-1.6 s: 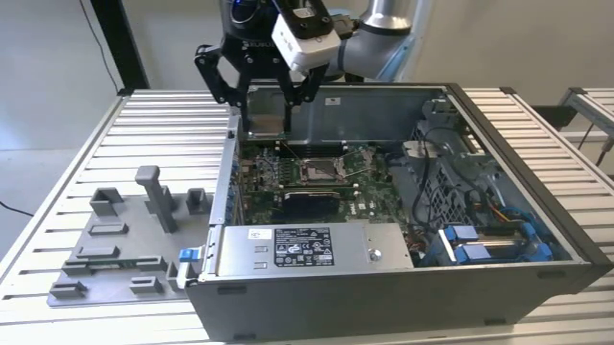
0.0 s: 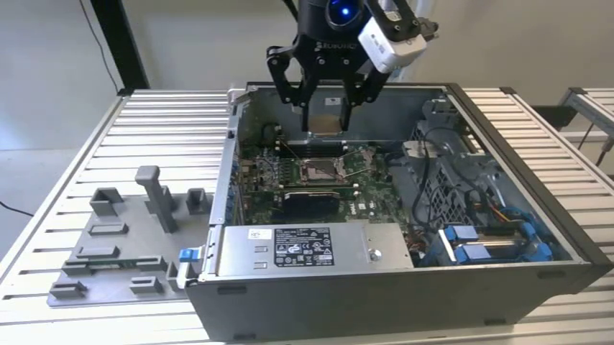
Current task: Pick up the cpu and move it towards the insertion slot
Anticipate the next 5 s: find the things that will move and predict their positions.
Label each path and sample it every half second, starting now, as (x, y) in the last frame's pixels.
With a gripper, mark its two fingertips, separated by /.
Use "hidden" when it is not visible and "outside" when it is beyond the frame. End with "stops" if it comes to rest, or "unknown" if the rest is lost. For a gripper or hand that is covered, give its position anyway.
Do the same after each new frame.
square CPU chip: (324, 126) (341, 124) (353, 124) (354, 124) (352, 123) (347, 121) (342, 114) (339, 109) (335, 104) (332, 101) (329, 97)
black robot gripper: (304, 131)/(344, 131) (321, 131)/(360, 130) (333, 130)/(372, 130) (334, 130)/(374, 130) (332, 129)/(371, 129) (328, 127)/(366, 127) (324, 120)/(360, 119) (321, 115)/(357, 114) (318, 109)/(352, 109) (315, 105)/(349, 105) (312, 101)/(345, 101)

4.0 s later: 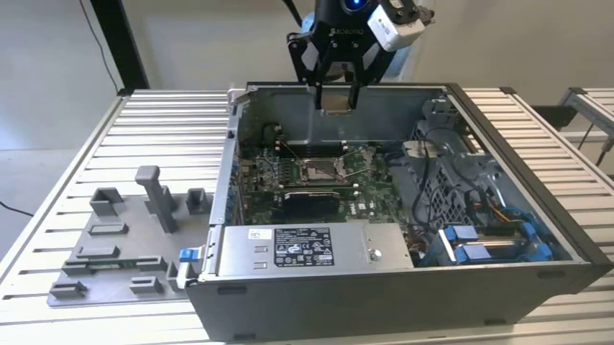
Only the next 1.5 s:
square CPU chip: (335, 104) (332, 101) (329, 97) (326, 93)
black robot gripper: (318, 109)/(352, 109) (315, 105)/(349, 105) (312, 101)/(345, 101) (310, 97)/(342, 97)

